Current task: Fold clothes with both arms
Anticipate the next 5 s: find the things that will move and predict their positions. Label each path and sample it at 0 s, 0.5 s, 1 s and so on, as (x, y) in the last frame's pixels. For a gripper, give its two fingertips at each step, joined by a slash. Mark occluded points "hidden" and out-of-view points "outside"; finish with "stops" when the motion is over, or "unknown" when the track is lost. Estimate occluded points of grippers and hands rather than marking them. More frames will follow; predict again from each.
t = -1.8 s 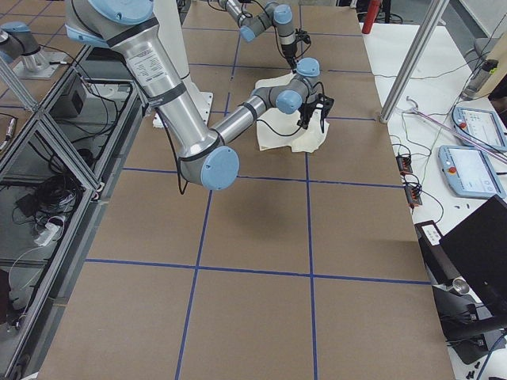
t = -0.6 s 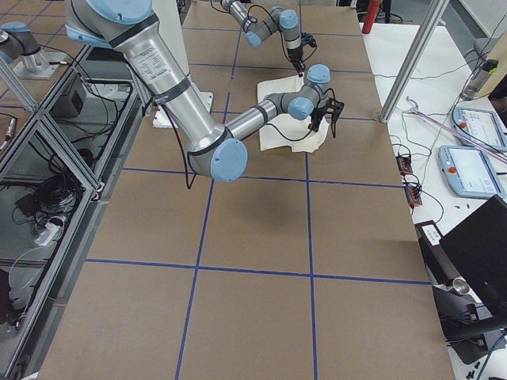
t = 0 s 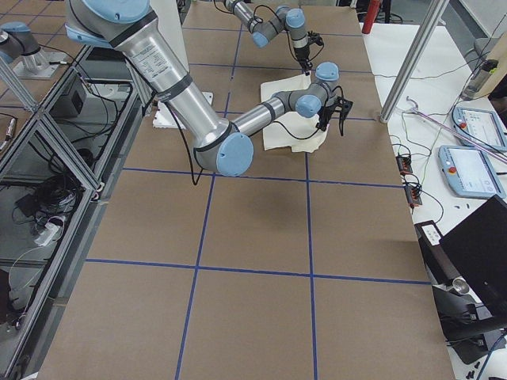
cream shirt: (294, 116) (295, 116) (295, 116) (295, 116) (295, 116) (295, 116) (295, 116) (295, 116) (295, 116) (280, 124) (265, 131)
robot's right gripper: (324, 130)/(324, 131) (327, 130)/(327, 131) (327, 131)/(326, 131) (327, 130)/(324, 135) (321, 123)/(314, 137) (290, 131)/(283, 145) (279, 138)/(272, 152) (275, 142)/(273, 146) (273, 145)/(273, 145) (255, 143)/(255, 143) (219, 149)/(219, 149)

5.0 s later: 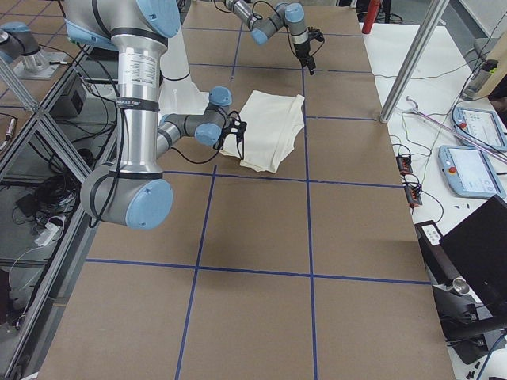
cream shirt: (265, 131) (256, 134) (246, 137) (244, 138) (244, 138) (244, 138) (244, 138) (245, 138) (257, 130) (272, 122) (280, 118)
robot's left gripper: (304, 68)/(312, 75) (302, 69)/(309, 76) (281, 75)/(288, 81) (246, 92)/(253, 98) (240, 97)/(245, 102) (241, 97)/(246, 101) (243, 98)/(245, 100) (246, 99)/(246, 99) (266, 90)/(266, 90) (297, 88)/(297, 88) (320, 97)/(321, 97)
robot's right gripper: (221, 149)/(221, 149) (194, 146)/(193, 148) (217, 125)/(212, 138) (240, 113)/(233, 131) (242, 112)/(235, 130) (243, 112)/(236, 130) (244, 114)/(236, 131) (244, 114)/(236, 132) (244, 115)/(237, 132) (245, 116)/(238, 134) (247, 118)/(239, 136)

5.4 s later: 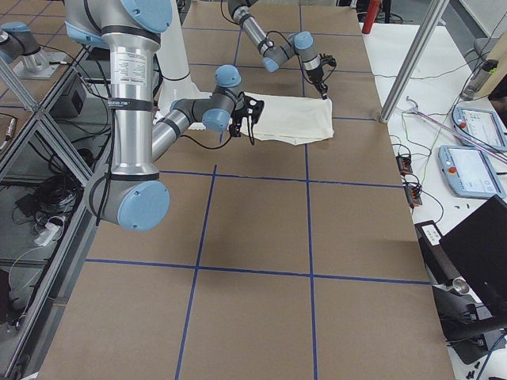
robot's left gripper: (327, 98)/(327, 99) (331, 91)/(333, 93) (325, 84)/(331, 89) (310, 74)/(316, 79) (299, 64)/(304, 70) (296, 64)/(300, 70) (296, 64)/(300, 70) (294, 66)/(298, 72) (292, 68)/(296, 74) (289, 71)/(293, 78) (288, 72)/(292, 78)
robot's right gripper: (247, 118)/(239, 136) (248, 119)/(240, 136) (252, 117)/(244, 134) (255, 109)/(249, 123) (247, 117)/(244, 129) (241, 124)/(240, 135) (239, 127)/(238, 137) (239, 129)/(239, 139) (242, 133)/(242, 142) (246, 137)/(245, 147) (251, 137)/(250, 146)

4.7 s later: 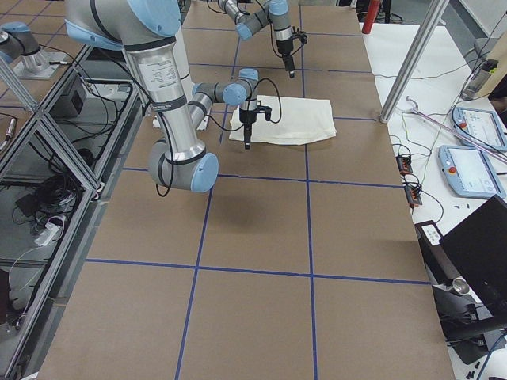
robot's left gripper: (288, 72)/(292, 78) (288, 72)/(291, 78) (273, 79)/(278, 84) (249, 88)/(256, 93) (240, 92)/(245, 98) (241, 94)/(245, 99) (242, 95)/(244, 98) (242, 96)/(242, 96) stops
robot's right gripper: (248, 140)/(247, 149) (252, 132)/(252, 142) (253, 113)/(253, 125) (253, 108)/(253, 121) (254, 108)/(254, 121) (255, 108)/(254, 121) (255, 108)/(255, 121) (255, 108)/(254, 121) (248, 105)/(242, 118) (242, 110)/(232, 121) (242, 116)/(231, 127)

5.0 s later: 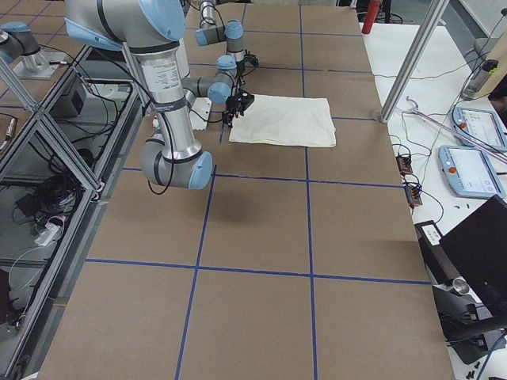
cream shirt: (283, 120) (283, 120) (283, 120) (283, 120) (283, 120) (283, 120) (279, 118) (273, 116) (271, 114) (277, 114) (284, 113)
robot's left gripper: (240, 96)/(240, 96) (240, 96)/(240, 96) (240, 96)/(240, 96) (240, 96)/(240, 96) (240, 95)/(240, 95) (240, 95)/(240, 95) (237, 93)/(237, 94) (224, 88)/(224, 88) (225, 84)/(225, 84) (251, 77)/(251, 77) (279, 77)/(280, 77)
robot's right gripper: (241, 116)/(231, 127) (241, 119)/(231, 130) (239, 123)/(229, 133) (238, 124)/(229, 133) (236, 127)/(232, 131) (236, 128)/(236, 128) (237, 123)/(237, 124) (229, 115)/(228, 116) (234, 110)/(233, 110) (262, 102)/(262, 102) (286, 102)/(286, 103)

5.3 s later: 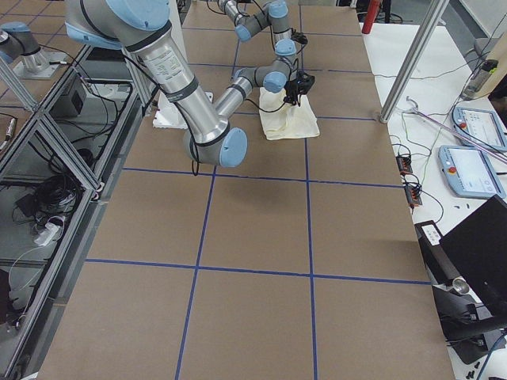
cream shirt: (288, 113) (294, 114) (298, 114) stops
robot's left gripper: (289, 79)/(290, 79) (301, 82)/(301, 82) (304, 85)/(304, 86) (315, 81)/(320, 84) (324, 64)/(332, 71) (323, 62)/(330, 69) (320, 62)/(327, 69) stops
robot's right gripper: (295, 104)/(294, 105) (305, 108)/(305, 108) (311, 112)/(310, 112) (321, 108)/(315, 116) (320, 98)/(311, 111) (303, 103)/(296, 114) (300, 111)/(295, 121) (305, 118)/(304, 128) (307, 120)/(306, 130) (305, 118)/(304, 128) (304, 123)/(303, 133)

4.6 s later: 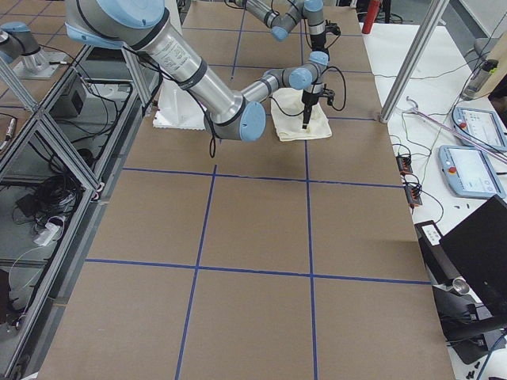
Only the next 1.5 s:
robot's right gripper: (305, 118)/(304, 129) (304, 123)/(304, 133) (314, 131)/(314, 140) (329, 136)/(329, 146)

